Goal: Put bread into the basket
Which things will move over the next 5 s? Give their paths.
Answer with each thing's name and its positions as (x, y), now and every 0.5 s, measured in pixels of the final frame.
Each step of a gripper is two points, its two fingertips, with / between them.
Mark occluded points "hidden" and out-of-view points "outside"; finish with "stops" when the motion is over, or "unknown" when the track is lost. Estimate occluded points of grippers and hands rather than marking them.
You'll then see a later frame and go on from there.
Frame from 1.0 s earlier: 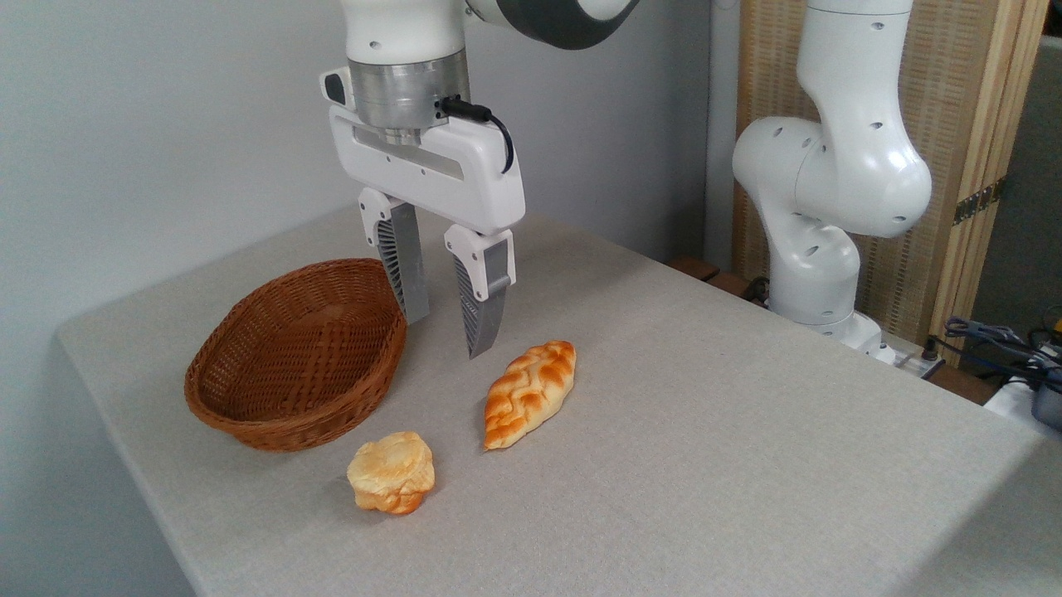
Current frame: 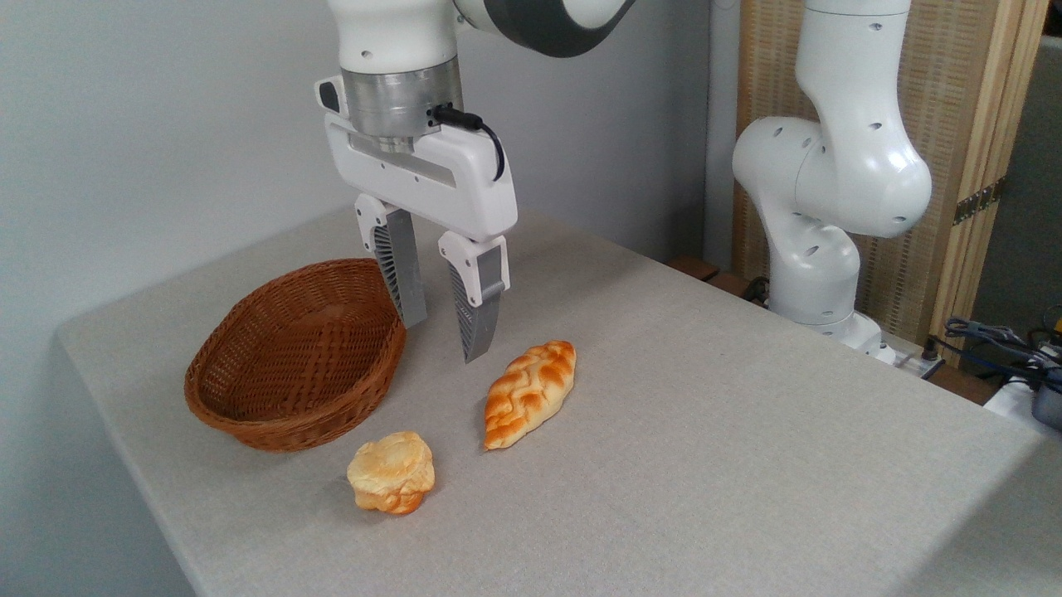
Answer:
round bread roll: (392, 473) (392, 473) (392, 473) (392, 473) (392, 473) (392, 473) (390, 473) (356, 421) (322, 368) (294, 332) (288, 359)
robot gripper: (417, 323)/(475, 358) (390, 362)/(445, 401) (367, 426)/(420, 474) (363, 436)/(410, 484) (363, 439)/(407, 488) (368, 443)/(408, 489) (370, 448)/(408, 493) (339, 395)/(373, 437) (307, 342)/(337, 381) (278, 304)/(307, 341) (259, 323)/(302, 362)

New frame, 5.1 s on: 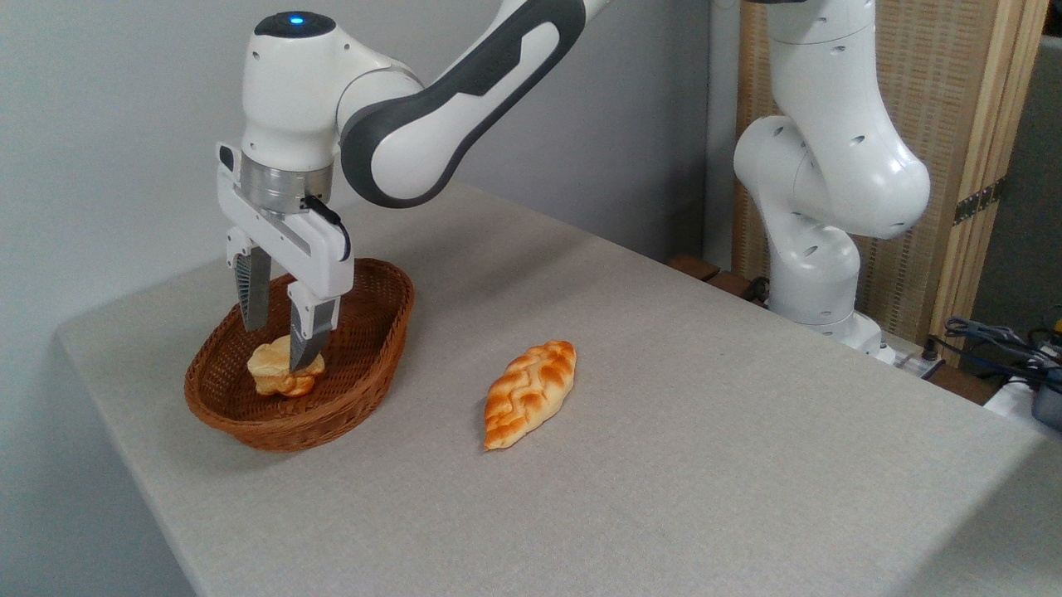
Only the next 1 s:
robot gripper: (256, 327)/(300, 366) (274, 323)/(327, 358) (383, 343)/(428, 383)

